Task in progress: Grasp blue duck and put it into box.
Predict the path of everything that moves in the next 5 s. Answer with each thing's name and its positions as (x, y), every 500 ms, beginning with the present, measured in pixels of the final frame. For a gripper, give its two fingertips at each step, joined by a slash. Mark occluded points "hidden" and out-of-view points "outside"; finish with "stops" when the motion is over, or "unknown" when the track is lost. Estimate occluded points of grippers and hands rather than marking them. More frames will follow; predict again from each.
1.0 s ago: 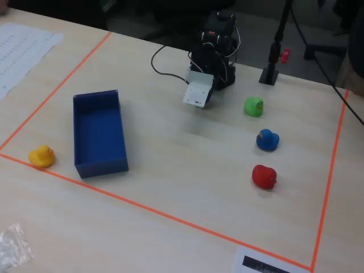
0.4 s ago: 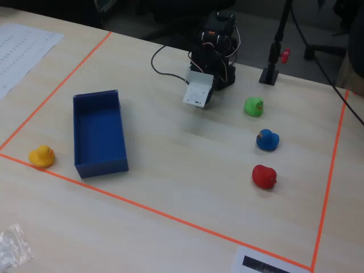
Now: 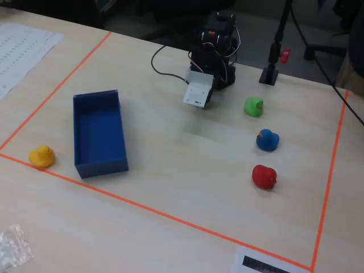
blue rubber duck: (267, 140) (267, 140) (267, 140) (267, 140) (267, 140) (267, 140) hidden hidden (256, 142) (148, 96) (77, 114)
gripper: (198, 108)/(199, 108) (198, 108)/(199, 108) (198, 108)/(200, 108) (202, 108)/(202, 108) (270, 104)/(290, 99) (263, 144)/(286, 140) (258, 145)/(280, 142) (254, 147)/(275, 144) (248, 147)/(256, 146) (147, 103)/(151, 105) (76, 117)/(78, 120)

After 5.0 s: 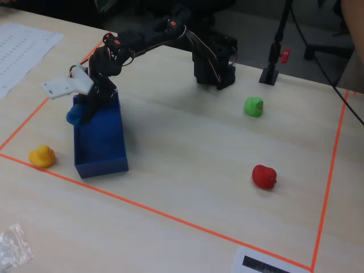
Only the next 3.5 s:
blue rubber duck: (77, 114) (92, 122) (103, 127) (105, 133) stops
gripper: (76, 117)/(78, 120) (91, 126)/(94, 129) (99, 127)/(107, 135) (65, 100)/(66, 103) (184, 6)/(184, 6) (195, 104)/(195, 104) (197, 108)/(197, 108) (197, 108)/(197, 108)

